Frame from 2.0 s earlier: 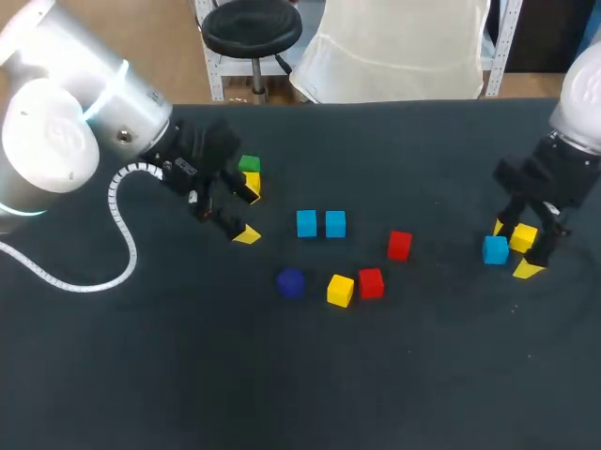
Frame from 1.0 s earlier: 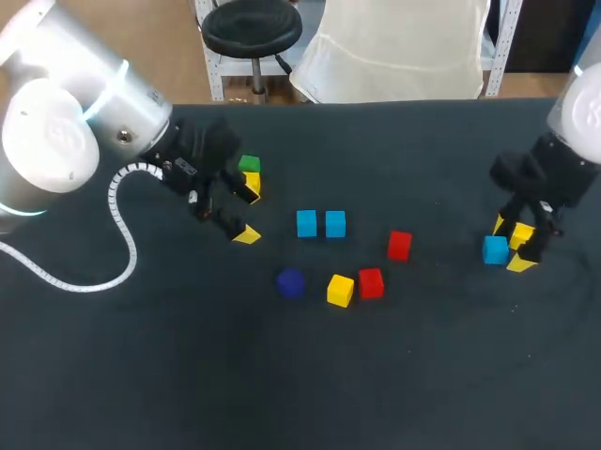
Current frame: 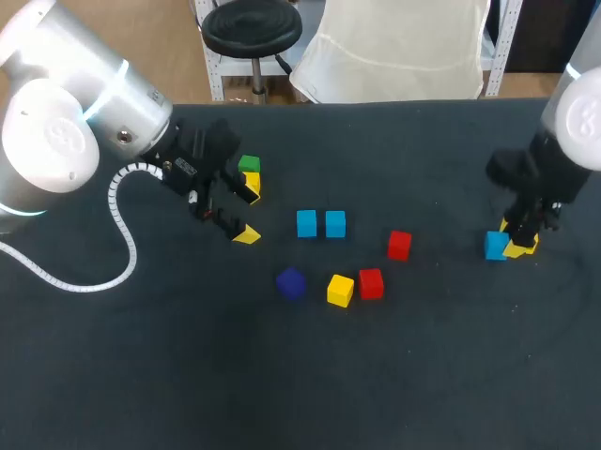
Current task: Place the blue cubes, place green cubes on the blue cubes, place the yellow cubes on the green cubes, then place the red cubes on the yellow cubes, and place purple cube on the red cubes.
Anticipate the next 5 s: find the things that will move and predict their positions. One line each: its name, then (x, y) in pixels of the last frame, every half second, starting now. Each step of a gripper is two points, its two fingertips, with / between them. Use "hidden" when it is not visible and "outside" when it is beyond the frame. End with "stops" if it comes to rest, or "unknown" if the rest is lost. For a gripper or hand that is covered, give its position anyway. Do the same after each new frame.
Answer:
blue cube: (497, 246) (489, 205) (456, 191) (452, 180) (443, 180) (402, 184) (379, 196) (370, 209) (365, 219) stops
robot's right gripper: (509, 254)/(505, 241) (502, 212)/(495, 199) (459, 201)/(452, 188) (466, 185)/(457, 174) (463, 183)/(454, 172) (411, 189)/(406, 177) (388, 201)/(385, 188) (383, 217)/(381, 204) (375, 227)/(373, 214) stops

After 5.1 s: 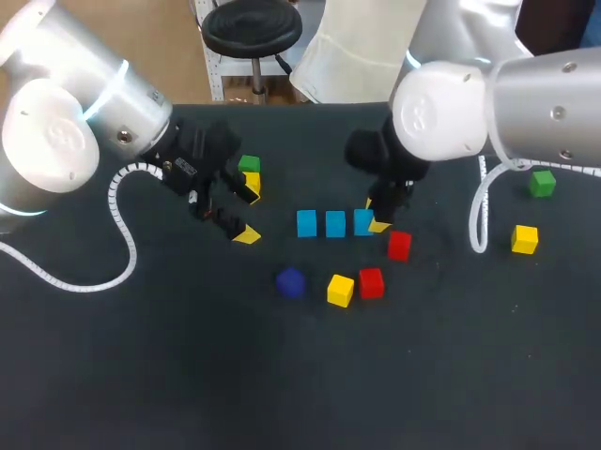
robot's right gripper: (375, 229)/(372, 217) (374, 230)/(371, 218) (374, 229)/(371, 217) (374, 230)/(371, 218) (376, 237)/(369, 212) (387, 227)/(377, 193) (426, 219)/(411, 184) (496, 198)/(480, 161) (543, 197)/(523, 160) (564, 192)/(542, 158) (560, 195)/(538, 164)

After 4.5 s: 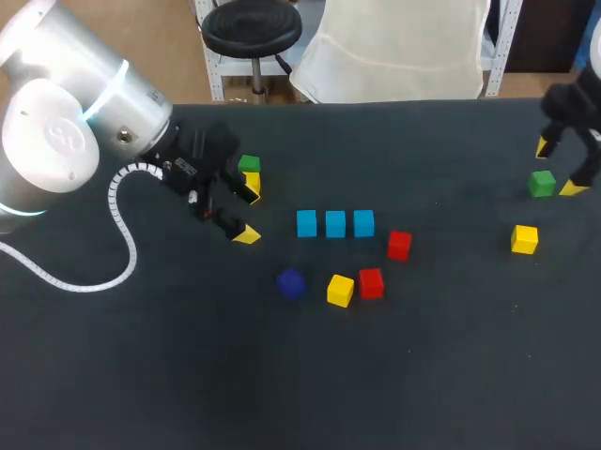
green cube: (542, 184) (542, 184) (542, 184) (539, 182) (523, 176) (508, 169) (461, 168) (389, 188) (358, 198) (355, 204) (352, 211)
robot's right gripper: (564, 192)/(542, 158) (560, 195)/(538, 164) (552, 192)/(538, 172) (555, 196)/(542, 176) (552, 192)/(544, 179) (533, 180)/(527, 168) (470, 174)/(466, 162) (398, 195)/(394, 182) (367, 205)/(365, 192) (360, 219)/(359, 206) (360, 218)/(359, 205)

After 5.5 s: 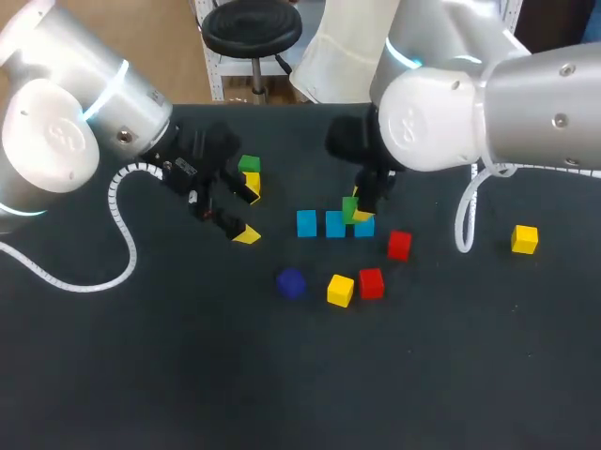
robot's left gripper: (255, 201)/(255, 237) (255, 201)/(255, 237) (255, 201)/(255, 237) (255, 201)/(255, 237) (255, 201)/(255, 237) (255, 201)/(255, 237) (255, 201)/(255, 237) (255, 195)/(254, 233) (233, 145)/(231, 184) (230, 144)/(220, 183) (239, 137)/(226, 174)
robot's right gripper: (360, 218)/(359, 204) (360, 218)/(359, 205) (359, 217)/(357, 204) (359, 217)/(357, 205) (359, 227)/(356, 195) (394, 206)/(387, 169) (434, 207)/(426, 167) (440, 211)/(431, 170) stops

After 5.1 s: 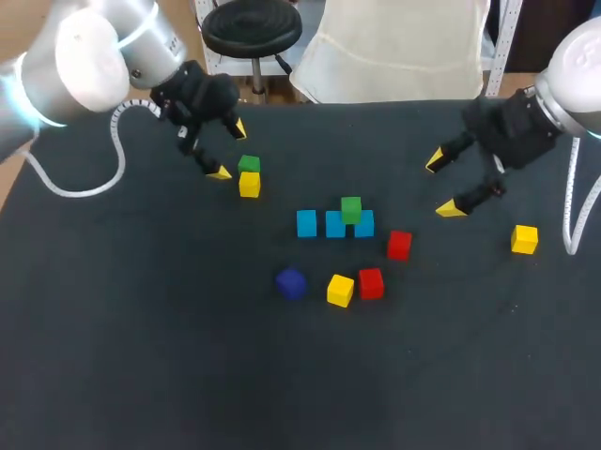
green cube: (249, 168) (249, 168) (249, 168) (250, 168) (250, 168) (254, 156) (274, 162) (294, 189) (301, 209) (306, 208) (314, 211)
robot's left gripper: (242, 138)/(227, 175) (251, 143)/(234, 177) (253, 154)/(243, 172) (250, 157)/(244, 169) (248, 157)/(242, 168) (250, 145)/(246, 156) (276, 145)/(274, 155) (292, 176)/(289, 187) (296, 204)/(295, 216) (300, 197)/(301, 213) (307, 201)/(308, 217)

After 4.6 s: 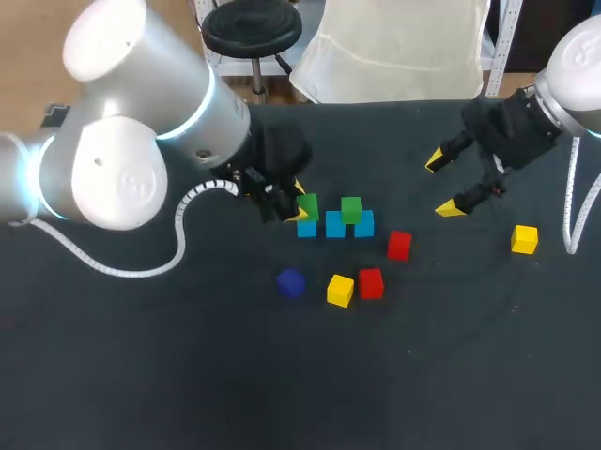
robot's left gripper: (300, 197)/(302, 213) (308, 200)/(309, 216) (312, 198)/(313, 213) (311, 198)/(311, 212) (312, 197)/(312, 212) (312, 197)/(312, 211) (313, 194)/(313, 213) (312, 176)/(314, 217) (274, 163)/(279, 206) (248, 156)/(252, 199) (233, 162)/(233, 206)

